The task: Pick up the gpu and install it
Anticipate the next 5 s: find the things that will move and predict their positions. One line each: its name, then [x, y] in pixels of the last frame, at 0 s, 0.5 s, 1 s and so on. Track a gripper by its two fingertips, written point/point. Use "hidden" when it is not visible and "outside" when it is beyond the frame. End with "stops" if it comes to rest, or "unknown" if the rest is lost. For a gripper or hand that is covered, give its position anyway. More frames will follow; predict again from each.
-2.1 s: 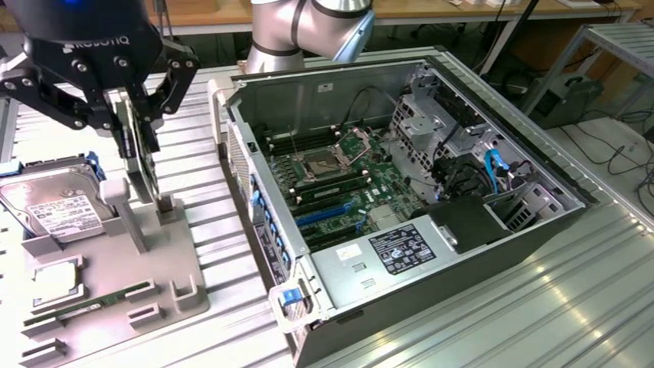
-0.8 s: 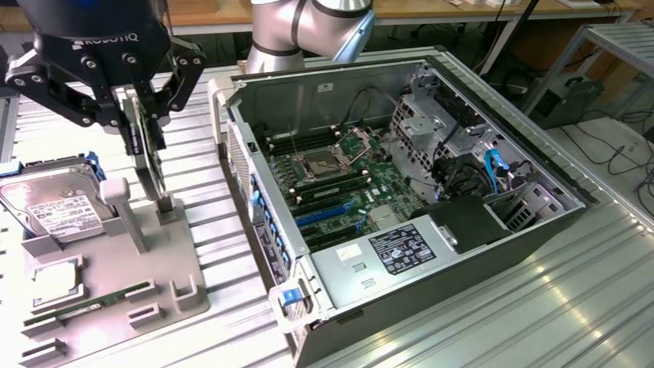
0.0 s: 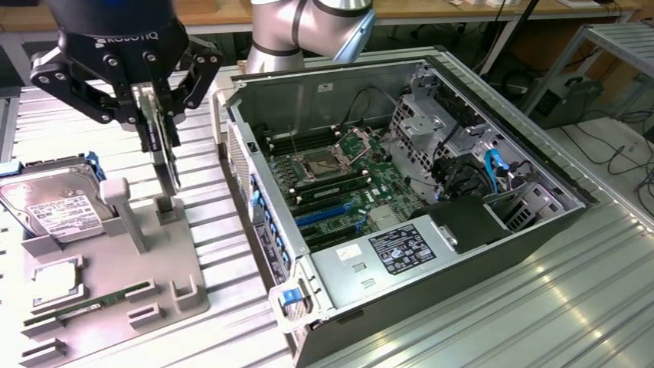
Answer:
graphics card: [159, 139] [169, 137] [179, 135] [189, 134] [198, 132] [208, 130] [219, 127] [229, 125] [238, 123] [249, 121] [261, 119]
gripper: [171, 141]/[151, 145] [178, 139]/[159, 143] [187, 137]/[168, 141] [197, 135]/[179, 139] [206, 133]/[188, 137] [216, 131]/[198, 135] [224, 129]/[207, 133] [233, 128]/[216, 131] [242, 126]/[225, 129] [253, 124]/[236, 127] [261, 122]/[245, 126]

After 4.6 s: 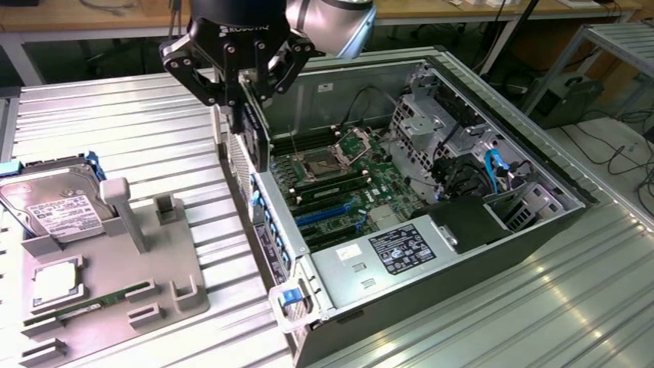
graphics card: [251, 121] [263, 118] [274, 116] [284, 113] [293, 111] [304, 109] [315, 107] [325, 105] [335, 103] [344, 101] [352, 99]
gripper: [254, 124]/[238, 127] [263, 122]/[247, 125] [276, 119]/[260, 122] [286, 116]/[271, 120] [296, 114]/[281, 118] [306, 113]/[292, 115] [317, 111]/[303, 113] [328, 109]/[314, 111] [338, 107]/[325, 110] [345, 105]/[332, 108] [353, 104]/[340, 107]

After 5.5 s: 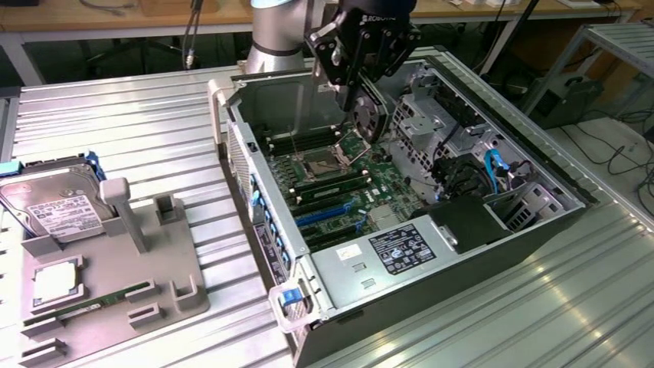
graphics card: [357, 98] [362, 97] [368, 95] [374, 94] [380, 92] [385, 91] stops
gripper: [358, 103]/[345, 105] [364, 102]/[351, 104] [373, 99]/[361, 101] [386, 97]/[374, 99] stops

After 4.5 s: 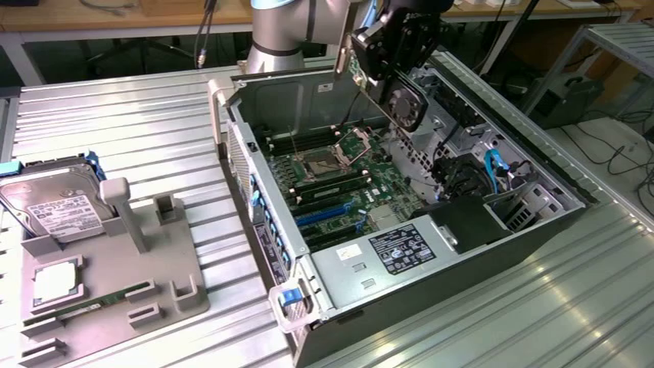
graphics card: [384, 88] [383, 87] [382, 87] [381, 86] [380, 86] [378, 85] [377, 84] [375, 84] stops

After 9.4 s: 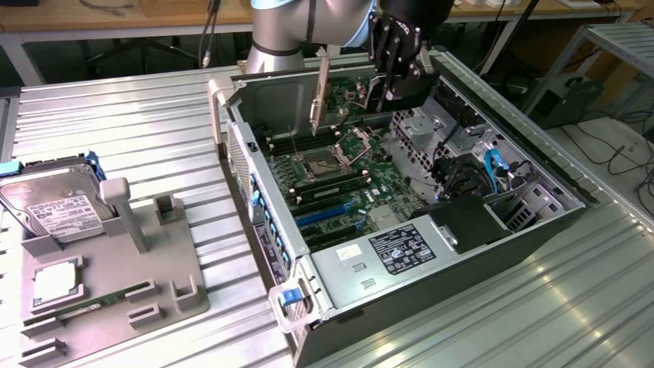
graphics card: [372, 92] [371, 94] [370, 96] [369, 98] [368, 100] [366, 104] [365, 107] [364, 110] [362, 115] [360, 119] [358, 123]
gripper: [379, 99]/[384, 108] [377, 101]/[383, 109] [374, 100]/[380, 109] [373, 101]/[379, 110] [372, 104]/[378, 113] [371, 109]/[376, 118] [369, 113]/[374, 122] [369, 114]/[374, 123] [368, 116]/[373, 126] [369, 120]/[375, 129] [366, 126]/[371, 135]

